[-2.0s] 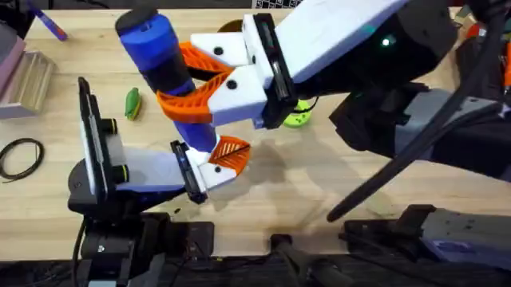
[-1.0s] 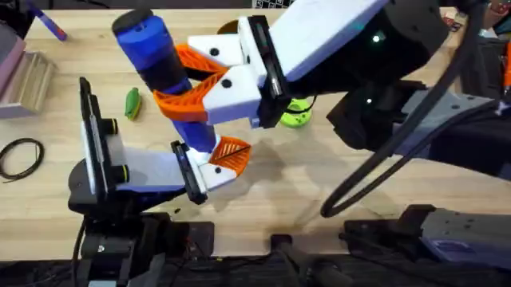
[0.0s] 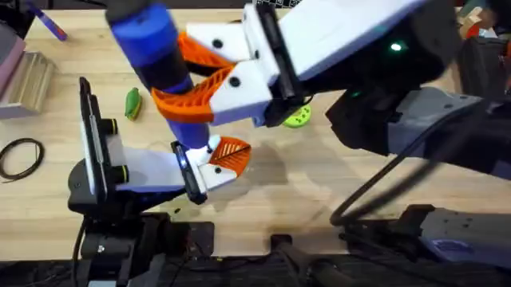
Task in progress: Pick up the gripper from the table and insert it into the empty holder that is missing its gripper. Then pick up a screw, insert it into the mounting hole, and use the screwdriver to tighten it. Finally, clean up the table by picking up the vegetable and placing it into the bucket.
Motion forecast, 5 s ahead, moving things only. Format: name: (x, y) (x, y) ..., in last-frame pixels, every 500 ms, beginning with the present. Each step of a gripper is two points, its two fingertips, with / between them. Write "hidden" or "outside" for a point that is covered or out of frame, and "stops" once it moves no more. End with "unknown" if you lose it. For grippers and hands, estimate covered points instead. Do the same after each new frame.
blue electric screwdriver: (160, 73) (161, 68) (188, 54) (279, 67) (370, 79) (366, 89) (363, 100) stops
left gripper: (250, 144)/(251, 147) (250, 144)/(251, 147) (250, 144)/(251, 147) (250, 144)/(251, 147) (250, 144)/(251, 147) (250, 144)/(251, 147) (250, 144)/(251, 147) (240, 125)/(262, 171) (213, 106)/(247, 143) (186, 88)/(232, 116) (129, 44)/(192, 65)
right gripper: (152, 91)/(160, 45) (151, 86)/(161, 38) (158, 37)/(170, 16) (252, 60)/(264, 41) (345, 82)/(359, 67) (341, 98)/(354, 80) (336, 114)/(349, 93) (332, 88)/(350, 65) (333, 76)/(352, 53) (335, 64)/(354, 41) (335, 64)/(354, 41)

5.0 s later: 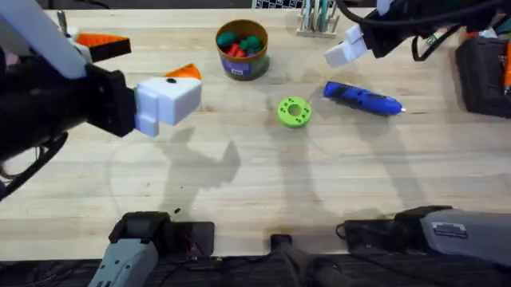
dark green toy asparagus bundle: hidden (179, 96) (179, 96) (179, 96) (179, 96) (179, 96) (177, 93) (177, 59) (203, 22) (237, 33) (239, 41)
left gripper: (129, 44)/(192, 65) (110, 77)/(176, 81) (140, 83)/(188, 84) (152, 83)/(193, 84) (158, 93)/(196, 94) (167, 99)/(192, 100) (173, 95)/(182, 96) (173, 58)/(182, 60) (199, 16)/(208, 18) (228, 26)/(246, 29) (217, 26)/(256, 33)

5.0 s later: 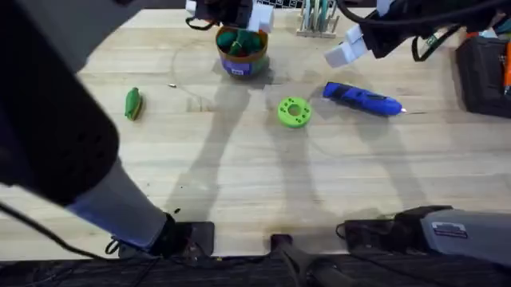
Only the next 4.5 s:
green and yellow toy corn: (133, 104) (133, 104) (133, 104) (133, 104) (133, 104) (133, 103) (132, 102) (138, 23) (231, 2) (248, 33)
left gripper: (217, 26)/(256, 33) (144, 22)/(201, 26) (85, 79)/(137, 70) (97, 89)/(142, 83) (110, 99)/(148, 96) (119, 104)/(146, 103) (125, 104)/(138, 105) (132, 21)/(146, 24) (226, 0)/(239, 4) (225, 24)/(256, 31)

